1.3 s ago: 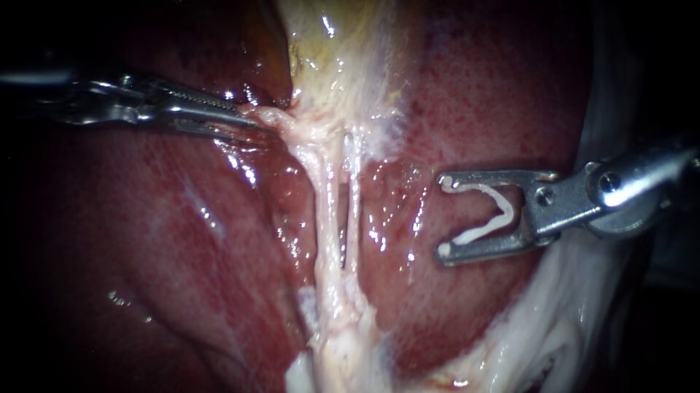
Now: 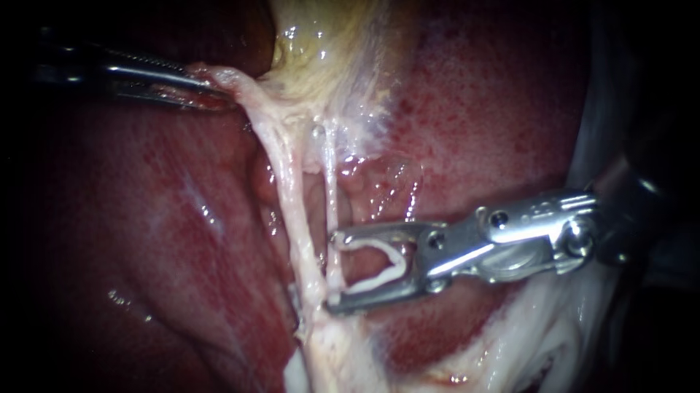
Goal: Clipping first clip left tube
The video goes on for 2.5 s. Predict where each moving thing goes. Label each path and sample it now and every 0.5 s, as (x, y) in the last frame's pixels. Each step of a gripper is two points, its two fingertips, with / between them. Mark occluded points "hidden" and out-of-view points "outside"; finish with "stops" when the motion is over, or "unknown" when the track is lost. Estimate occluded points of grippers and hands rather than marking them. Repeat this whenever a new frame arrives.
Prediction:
white surgical clip: (369, 266) (347, 275) (325, 286) (307, 299) (299, 300) (291, 301)
right gripper: (337, 239)/(329, 307) (316, 250)/(309, 314) (293, 262)/(288, 324) (271, 277)/(267, 336) (262, 285)/(259, 327) (253, 294)/(251, 317)

